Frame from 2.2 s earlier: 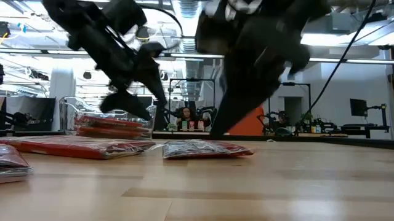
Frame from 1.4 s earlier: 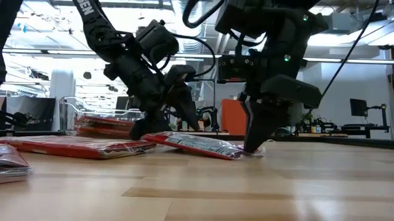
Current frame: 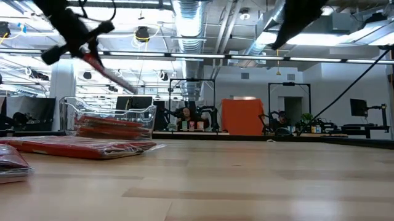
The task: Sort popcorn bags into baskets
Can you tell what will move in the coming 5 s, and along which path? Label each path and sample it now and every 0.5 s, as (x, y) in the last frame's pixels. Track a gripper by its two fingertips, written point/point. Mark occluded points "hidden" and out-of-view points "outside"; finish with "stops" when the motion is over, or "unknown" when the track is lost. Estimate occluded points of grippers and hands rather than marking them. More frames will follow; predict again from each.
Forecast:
red popcorn bag: (110, 74) (108, 99) (122, 103) (111, 119) stops
red popcorn bag: (87, 147) (87, 147) (87, 147) (87, 147) (87, 147) (87, 147) (87, 147) (100, 146) (190, 148) stops
robot's left gripper: (104, 70)/(104, 70) (99, 92)/(101, 91) (107, 81)/(118, 72) (100, 55)/(112, 44) (98, 52)/(110, 38) (102, 59)/(114, 47) (102, 59)/(114, 47) (102, 62)/(115, 50) (106, 72)/(118, 60) (106, 106)/(120, 86) (111, 122)/(129, 103)
robot's right gripper: (273, 49)/(273, 49) (275, 59)/(276, 59) (258, 47)/(259, 48) (180, 28)/(181, 32) (115, 117)/(116, 117) (177, 120)/(177, 120) (123, 106)/(124, 106) (161, 146)/(162, 146) (216, 129)/(217, 129) (202, 100)/(202, 100) (176, 132)/(177, 133)

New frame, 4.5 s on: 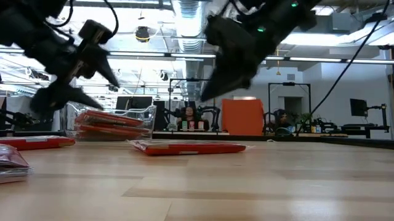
red popcorn bag: (190, 148) (190, 148) (189, 148) (185, 147) (178, 145) (179, 145) (170, 112) (142, 87) (134, 79) (119, 96) (112, 102)
red popcorn bag: (31, 142) (33, 142) (35, 142) (39, 142) (40, 143) (44, 142) (49, 142) stops
robot's left gripper: (106, 106)/(120, 86) (111, 122)/(129, 103) (122, 145)/(141, 125) (129, 147)/(150, 127) (133, 150)/(153, 131) (142, 144)/(142, 143) (160, 82)/(160, 82) (155, 54)/(155, 54) (137, 48)/(137, 48) (124, 70)/(124, 70) (103, 73)/(103, 73)
robot's right gripper: (202, 100)/(202, 100) (176, 132)/(177, 133) (175, 112)/(175, 113) (177, 146)/(178, 146) (166, 142)/(167, 142) (178, 61)/(179, 63) (217, 19)/(218, 20) (225, 26)/(226, 27) (225, 29)/(225, 29) (227, 31)/(227, 31) (230, 34)/(230, 35)

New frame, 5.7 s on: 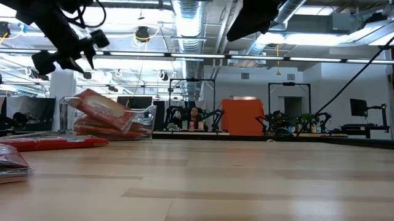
red popcorn bag: (50, 142) (50, 142) (50, 142) (50, 142) (50, 142) (50, 142) (50, 142) (50, 142) (72, 143) (127, 145) (171, 147)
robot's left gripper: (87, 70)/(94, 67) (117, 81)/(117, 80) (121, 94)/(121, 94) (116, 75)/(116, 75) (114, 107)/(114, 107) (112, 113)/(112, 113) (127, 75)/(127, 75) (72, 73)/(72, 73) (46, 143)/(46, 143) (155, 138)/(155, 138) (140, 97)/(140, 97)
robot's right gripper: (228, 37)/(229, 40) (226, 44)/(227, 46) (229, 51)/(229, 53) (197, 52)/(198, 56) (202, 58)/(203, 62) (207, 63)/(208, 66) (207, 63)/(208, 66) (204, 58)/(205, 61) (207, 54)/(207, 58) (213, 52)/(212, 57) (209, 82)/(209, 85)

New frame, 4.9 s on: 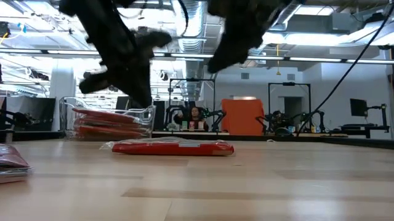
red popcorn bag: (171, 147) (171, 147) (171, 145) (175, 137) (163, 126) (139, 113) (116, 101) (116, 104) (122, 112) (124, 115) (124, 115)
robot's left gripper: (152, 108)/(152, 108) (97, 98)/(109, 91) (111, 148)/(137, 131) (156, 149)/(171, 134) (177, 82)/(179, 80) (113, 63)/(115, 61) (104, 90)/(106, 89) (104, 96)/(115, 92) (102, 78)/(117, 66) (40, 46)/(41, 45) outside
robot's right gripper: (210, 67)/(210, 71) (219, 146)/(219, 146) (223, 154)/(224, 153) (221, 153)/(222, 152) (234, 68)/(234, 72) (244, 42)/(245, 46) (244, 47)/(244, 50) (248, 50)/(247, 52) (247, 48)/(246, 51) (244, 42)/(244, 45) (243, 40)/(243, 44)

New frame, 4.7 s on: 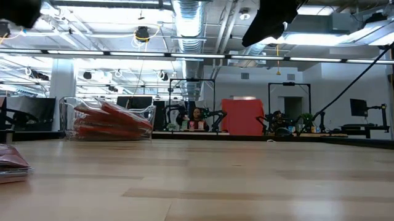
red popcorn bag: (10, 163) (20, 166) (155, 150) (192, 146) (195, 146) (195, 146) (195, 146) (199, 145) (204, 131) (211, 98) (217, 66)
robot's left gripper: outside outside (131, 154)/(131, 154) (189, 86)/(189, 86) (163, 84)/(171, 77) (146, 119)/(167, 107) (156, 105)/(175, 90) (146, 118)/(166, 103) (154, 142)/(174, 122) (191, 149)/(206, 131) (227, 79)/(227, 78)
robot's right gripper: (244, 41)/(244, 45) (243, 40)/(243, 44) (243, 40)/(244, 44) (231, 45)/(232, 51) (220, 131)/(221, 132) (254, 153)/(254, 153) (215, 120)/(215, 121) (239, 151)/(239, 151) (244, 154)/(244, 154) (245, 155)/(245, 155) (268, 95)/(268, 96)

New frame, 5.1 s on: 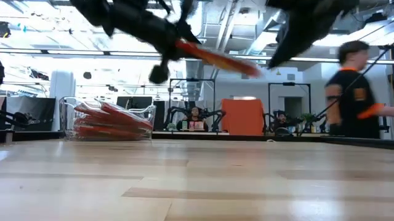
red popcorn bag: (218, 59) (140, 54) (115, 78) (116, 94) (120, 102) (123, 109) stops
robot's left gripper: (217, 62)/(218, 61) (131, 50)/(131, 50) (105, 80)/(106, 79) (108, 86)/(116, 81) (103, 68)/(119, 56) outside outside outside (106, 34)/(99, 11) (107, 56)/(105, 35) (106, 62)/(104, 42)
robot's right gripper: (270, 72)/(270, 72) (275, 34)/(275, 35) (277, 49)/(276, 50) (280, 53)/(279, 53) (281, 51)/(280, 52) outside outside (333, 5)/(333, 6) (330, 23)/(330, 24) (316, 61)/(316, 62) (312, 75)/(312, 78)

